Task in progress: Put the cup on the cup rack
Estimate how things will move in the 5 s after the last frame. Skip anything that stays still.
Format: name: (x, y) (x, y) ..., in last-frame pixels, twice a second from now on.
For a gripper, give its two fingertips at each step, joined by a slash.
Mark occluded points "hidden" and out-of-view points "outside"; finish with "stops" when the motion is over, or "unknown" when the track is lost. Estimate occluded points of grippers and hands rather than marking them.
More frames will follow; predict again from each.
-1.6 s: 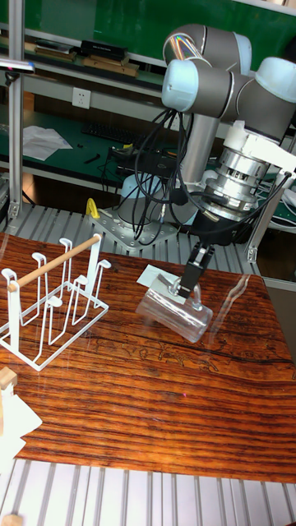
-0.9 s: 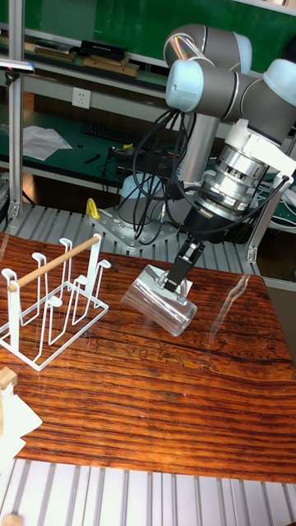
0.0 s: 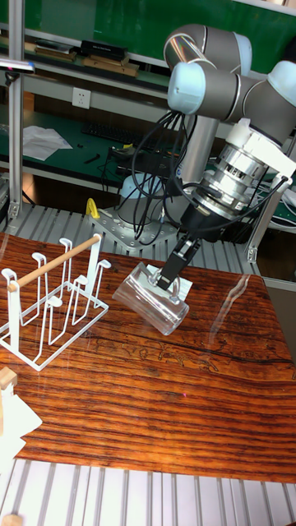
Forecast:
clear mug with handle: (152, 299) (156, 293) (160, 286) (161, 282) (158, 277) (155, 271) (148, 271) (140, 272) (137, 273) (133, 274) (129, 270)
black two-finger gripper: (161, 288)/(164, 285) (164, 281)/(167, 278) (167, 274)/(170, 271) (167, 268)/(170, 266) (164, 262)/(167, 259) (161, 255)/(165, 253) (154, 256)/(158, 253) (146, 257)/(150, 255) (142, 258)/(146, 256) (139, 259)/(142, 256) (132, 255)/(136, 252)

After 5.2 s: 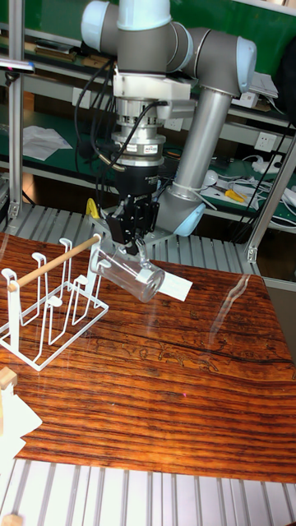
clear mug with handle: (128, 269) (125, 265) (122, 261) (119, 257) (117, 255) (114, 254) (113, 254) (112, 255) (112, 257) (111, 261) (111, 264)
black two-finger gripper: (131, 254)/(135, 251) (125, 249)/(129, 247) (119, 244)/(122, 242) (113, 240)/(116, 238) (107, 238)/(111, 237) (102, 238)/(106, 236) (100, 238)/(103, 236) (99, 239)/(102, 237) (98, 241)/(102, 240) (98, 245)/(102, 243) (98, 248)/(102, 246)

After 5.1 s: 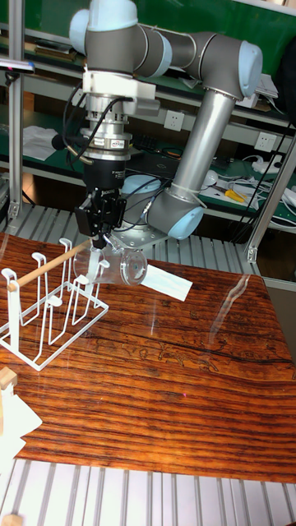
clear mug with handle: (111, 264) (110, 266) (109, 269) (108, 270) stops
black two-finger gripper: (98, 248)/(102, 246) (97, 251)/(101, 249) (96, 254)/(100, 252) (95, 256)/(99, 254) (94, 258)/(98, 257) (93, 260)/(97, 258) stops

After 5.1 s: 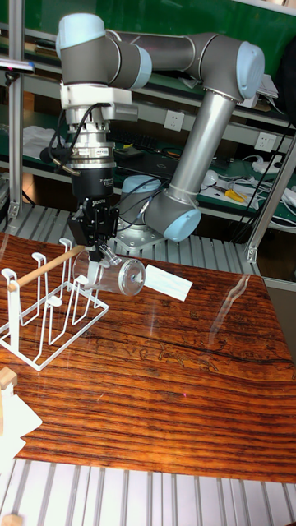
clear mug with handle: (109, 272) (109, 272) (110, 272) (109, 272) (109, 272) (111, 274) (114, 276) (117, 278) (119, 280) (120, 281) (121, 282)
white wire cup rack with wooden handle: (54, 302) (54, 302) (54, 302) (54, 302) (54, 302) (54, 303) (54, 305) (55, 308) stops
black two-finger gripper: (95, 261)/(99, 259) (96, 260)/(99, 258) (96, 260)/(100, 258) (99, 260)/(102, 258) (99, 261)/(103, 259) (101, 262)/(105, 260) (104, 264)/(107, 262) (109, 264)/(113, 262) (113, 265)/(116, 263) (116, 266)/(120, 264) (119, 267)/(123, 266)

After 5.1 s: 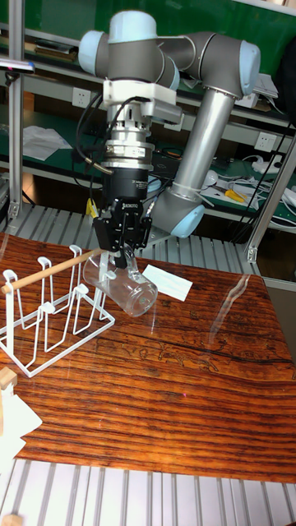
clear mug with handle: (121, 282) (123, 284) (126, 286) (128, 288) (132, 290) (136, 292) (139, 287) (142, 284) (144, 282) (145, 284) (145, 285)
black two-finger gripper: (119, 268)/(123, 266) (123, 270)/(127, 269) (126, 272)/(130, 271) (129, 275)/(134, 273) (133, 277)/(137, 275) (138, 279)/(142, 278) (142, 275)/(147, 274) (145, 272)/(149, 271) (147, 270)/(151, 268) (149, 271)/(153, 270) (150, 273)/(154, 272)

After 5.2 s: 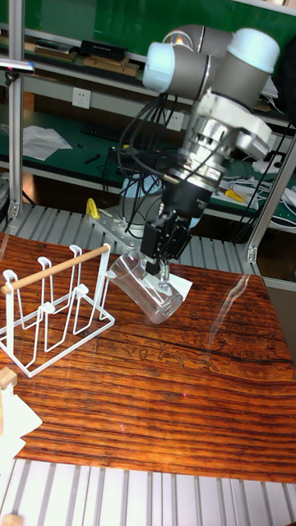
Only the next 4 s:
clear mug with handle: (146, 286) (147, 293) (148, 300) (148, 305) (142, 303) (135, 302) (130, 300) (131, 298) (135, 297)
black two-finger gripper: (150, 274)/(154, 272) (152, 282)/(156, 281) (153, 290)/(157, 289) (153, 297)/(156, 295) (146, 295)/(150, 293) (140, 293)/(143, 292) (135, 292)/(138, 290) (134, 290)/(137, 288) (138, 289)/(141, 287)

